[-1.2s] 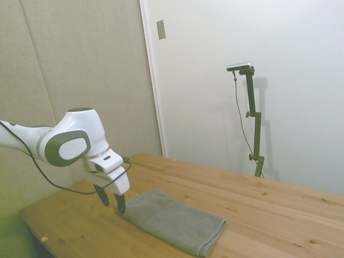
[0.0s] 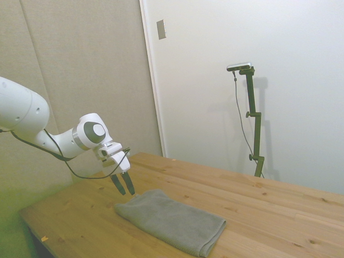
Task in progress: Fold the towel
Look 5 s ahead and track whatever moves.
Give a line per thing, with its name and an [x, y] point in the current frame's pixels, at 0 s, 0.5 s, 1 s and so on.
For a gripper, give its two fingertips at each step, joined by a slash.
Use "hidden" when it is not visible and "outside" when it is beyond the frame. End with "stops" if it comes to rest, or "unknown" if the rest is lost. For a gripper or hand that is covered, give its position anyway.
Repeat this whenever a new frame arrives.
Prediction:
gray towel: [172, 221] [172, 221] [172, 221] [172, 221] [173, 221] [173, 221] [174, 220] [176, 218] [178, 216] [183, 218] [189, 224]
gripper: [133, 192]/[124, 192] [135, 197]/[127, 198] [141, 199]/[133, 201] [143, 200]/[135, 202] [142, 203]/[135, 205] [141, 206]/[137, 207] [141, 202]/[141, 202] [145, 185]/[145, 185] [154, 182]/[154, 182] [172, 186]/[172, 186] [191, 200]/[191, 200]

